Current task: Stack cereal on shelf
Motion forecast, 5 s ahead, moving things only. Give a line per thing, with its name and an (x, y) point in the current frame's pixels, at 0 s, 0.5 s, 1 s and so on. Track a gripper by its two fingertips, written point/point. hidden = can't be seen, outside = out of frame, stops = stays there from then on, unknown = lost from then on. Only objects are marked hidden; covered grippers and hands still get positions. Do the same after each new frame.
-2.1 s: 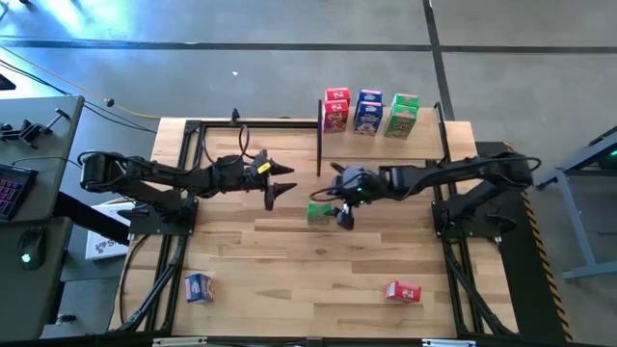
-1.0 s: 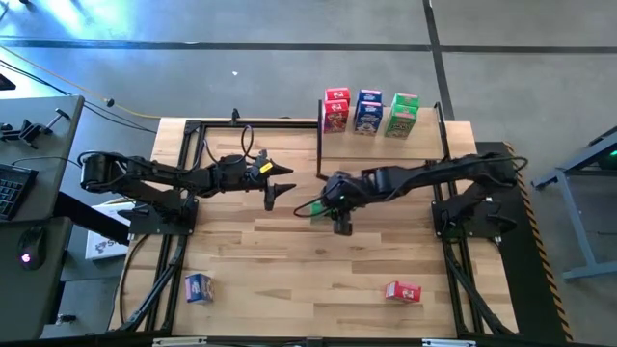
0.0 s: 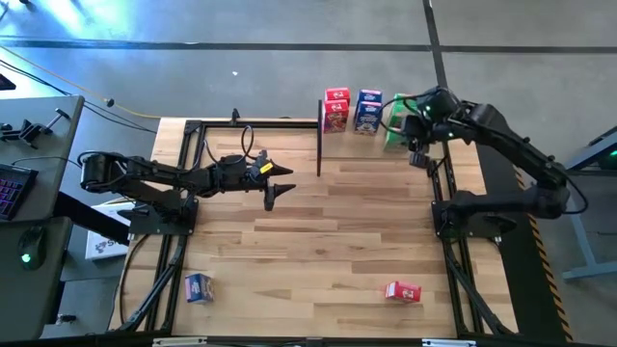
robot's right gripper: (401, 143)/(403, 135) (403, 140)/(407, 126) (406, 131)/(411, 116) (419, 141)/(422, 135) (414, 132)/(415, 131) (418, 146)/(418, 146) (412, 201)/(413, 199) (416, 251)/(420, 240) (419, 288)/(424, 271) (413, 302)/(418, 284) (411, 300)/(415, 284)

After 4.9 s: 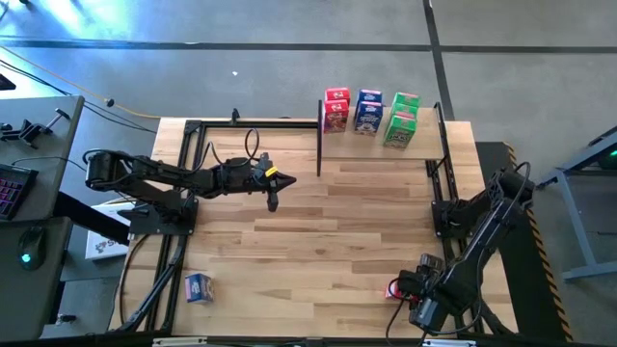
red cereal box: (403, 291) (378, 250) (350, 197) (341, 159) (337, 132) (337, 125) (341, 128) (339, 128) stops
robot's left gripper: (297, 180)/(297, 180) (295, 178)/(295, 178) (293, 174)/(293, 174) (293, 174)/(293, 174) (294, 176)/(294, 176) (294, 178)/(294, 178) (294, 178)/(294, 178) (294, 178)/(294, 178) (294, 178)/(294, 178) (293, 179)/(294, 179) (287, 198)/(287, 198)
robot's right gripper: (412, 301)/(416, 284) (400, 283)/(401, 274) (359, 192)/(357, 183) (351, 147)/(350, 138) (347, 141)/(346, 129) (342, 130)/(344, 116) (357, 126)/(359, 119) (357, 126)/(357, 126) (349, 125)/(349, 125) (350, 132)/(350, 132) (339, 171)/(339, 171)

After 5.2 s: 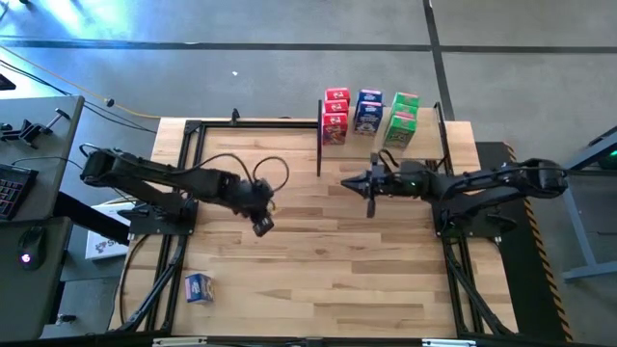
blue cereal box: (199, 288) (199, 288) hidden hidden hidden hidden hidden hidden (308, 189) (311, 194) (315, 200)
robot's left gripper: (272, 212)/(272, 212) (235, 258)/(235, 258) (198, 290)/(208, 291) (185, 298)/(204, 300) (187, 299)/(207, 301) (189, 295)/(203, 297) (219, 261)/(231, 267) (273, 204)/(278, 214) (292, 183)/(294, 194) (303, 191)/(303, 203) (308, 188)/(307, 203)

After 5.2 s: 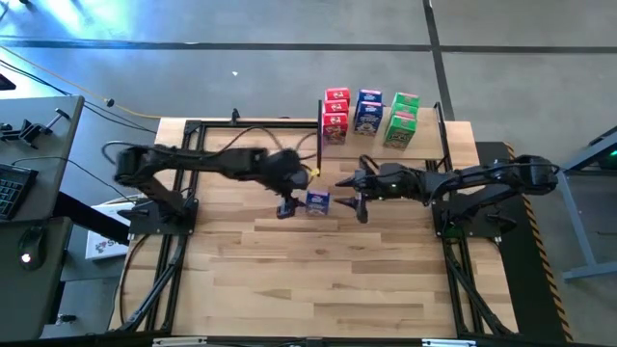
blue cereal box: (317, 202) (317, 202) (317, 202) (320, 200) (339, 174) (363, 135) (366, 129) (366, 128) (363, 127) stops
robot's left gripper: (305, 189)/(305, 204) (301, 185)/(302, 199) (294, 183)/(296, 197) (293, 182)/(295, 195) stops
robot's right gripper: (335, 197)/(336, 185) (319, 209)/(322, 192) (315, 206)/(318, 189) (318, 206)/(319, 197) (340, 185)/(340, 176) (369, 135)/(369, 127) (370, 136)/(371, 125) (370, 131)/(371, 118) (369, 127)/(372, 113) (364, 124)/(367, 112) (352, 115)/(352, 113)

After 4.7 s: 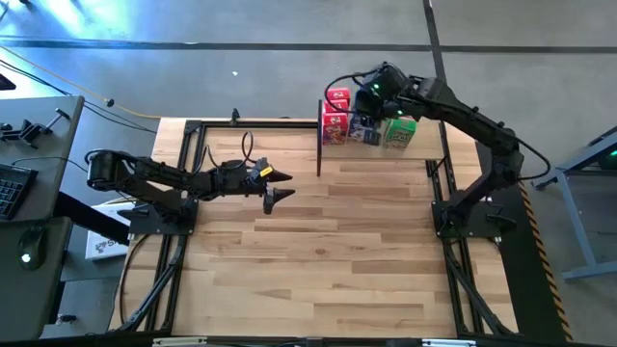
robot's right gripper: (357, 119)/(358, 112) (353, 115)/(353, 114) (356, 115)/(356, 115) (389, 108)/(389, 108) (384, 106)/(384, 106) (380, 105)/(380, 105) (374, 126)/(374, 126) (376, 123)/(376, 123) (363, 137)/(363, 137) (353, 175)/(353, 175) (368, 180)/(368, 180)

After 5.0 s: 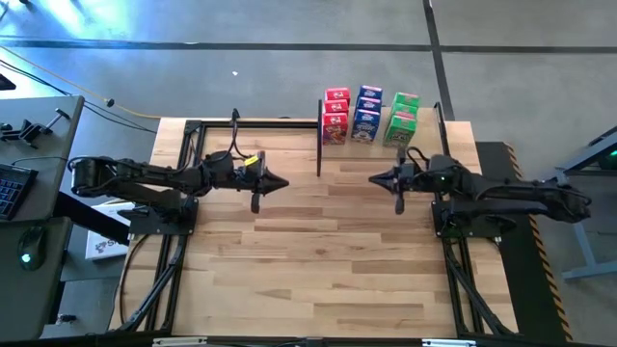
robot's left gripper: (290, 184)/(290, 184) (289, 179)/(289, 179) (268, 177)/(268, 177) (257, 180)/(257, 180) (246, 173)/(246, 173) (245, 180)/(245, 180) (250, 193)/(250, 193) (243, 194)/(243, 194) stops
robot's right gripper: (369, 179)/(369, 179) (381, 179)/(381, 179) (390, 176)/(390, 176) (393, 176)/(393, 176) (391, 174)/(391, 174) stops

